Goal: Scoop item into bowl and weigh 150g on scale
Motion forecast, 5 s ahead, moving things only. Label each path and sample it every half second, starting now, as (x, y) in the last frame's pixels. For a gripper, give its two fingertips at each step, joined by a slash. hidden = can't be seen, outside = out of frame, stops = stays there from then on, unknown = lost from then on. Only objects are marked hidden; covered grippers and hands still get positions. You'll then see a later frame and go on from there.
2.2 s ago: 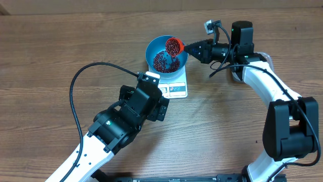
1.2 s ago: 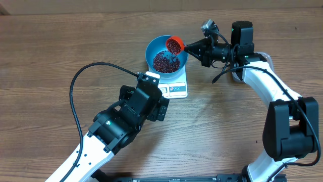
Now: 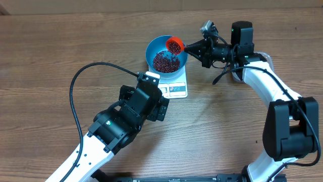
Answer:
red measuring scoop: (177, 46) (177, 46) (177, 47) (177, 47) (177, 45) (181, 40) (204, 34) (236, 40) hidden hidden hidden
robot's right gripper: (189, 48)/(189, 48) (189, 48)/(189, 48) (189, 48)/(189, 48) (189, 49)/(189, 49) (189, 49)/(189, 49) (190, 46)/(190, 46) (216, 35)/(216, 35) (242, 48)/(242, 48) (251, 54)/(251, 54) (260, 48)/(260, 48) (260, 50)/(260, 50)

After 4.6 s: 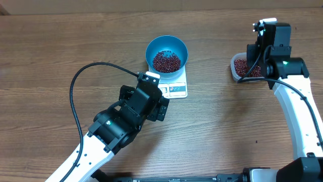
robot's right gripper: (260, 48)/(260, 48) (260, 50)/(260, 50) (262, 56)/(262, 56) (264, 59)/(264, 59) (261, 63)/(261, 63) (256, 67)/(256, 67) (252, 67)/(252, 67) (248, 69)/(248, 69) (243, 69)/(243, 69) (243, 69)/(243, 69) (246, 69)/(246, 69)

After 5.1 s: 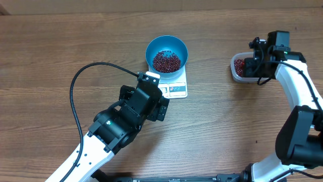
robot's right gripper: (247, 69)/(247, 69) (247, 69)/(247, 69) (247, 68)/(247, 68) (249, 68)/(249, 68) (247, 66)/(247, 66) (249, 65)/(249, 65) (252, 66)/(252, 66) stops

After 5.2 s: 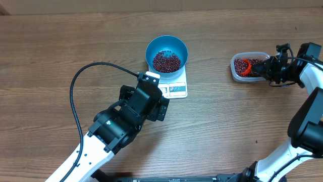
red measuring scoop: (246, 67) (246, 67) (250, 66) (251, 63) (251, 60) (243, 57) (220, 52) (198, 48) (181, 46) (176, 44) (175, 44)
robot's right gripper: (254, 67)/(254, 67) (254, 68)/(254, 68) (262, 66)/(262, 66) (261, 64)/(261, 64) (263, 62)/(263, 62) (256, 60)/(256, 60) (233, 53)/(233, 53) (210, 47)/(210, 47) (193, 45)/(193, 45) (189, 42)/(189, 42) (188, 43)/(188, 43)

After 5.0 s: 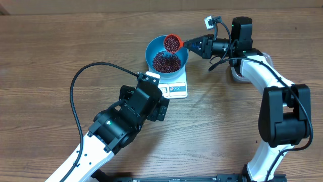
red measuring scoop: (175, 44) (173, 45) (172, 45) (172, 46) (172, 46) (172, 44) (172, 41) (172, 40) (171, 40) (178, 36) (201, 25)
robot's right gripper: (188, 43)/(188, 43) (186, 45)/(186, 45) (185, 45)/(185, 45) (185, 47)/(185, 47) (185, 47)/(185, 47) (185, 47)/(185, 47) (185, 44)/(185, 44) (185, 43)/(185, 43) (185, 44)/(185, 44) (185, 41)/(185, 41) (212, 26)/(212, 26)

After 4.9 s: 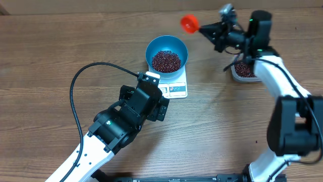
red measuring scoop: (191, 25) (236, 29) (257, 42) hidden hidden hidden (253, 71) (253, 71) hidden hidden hidden
robot's right gripper: (204, 29)/(204, 29) (245, 33)/(245, 33) (259, 51)/(259, 51) (261, 58)/(261, 58) (256, 64)/(256, 64) (260, 65)/(260, 65) (259, 67)/(259, 67) (253, 68)/(253, 68) (245, 69)/(245, 69) (241, 70)/(241, 70) (238, 69)/(238, 69)

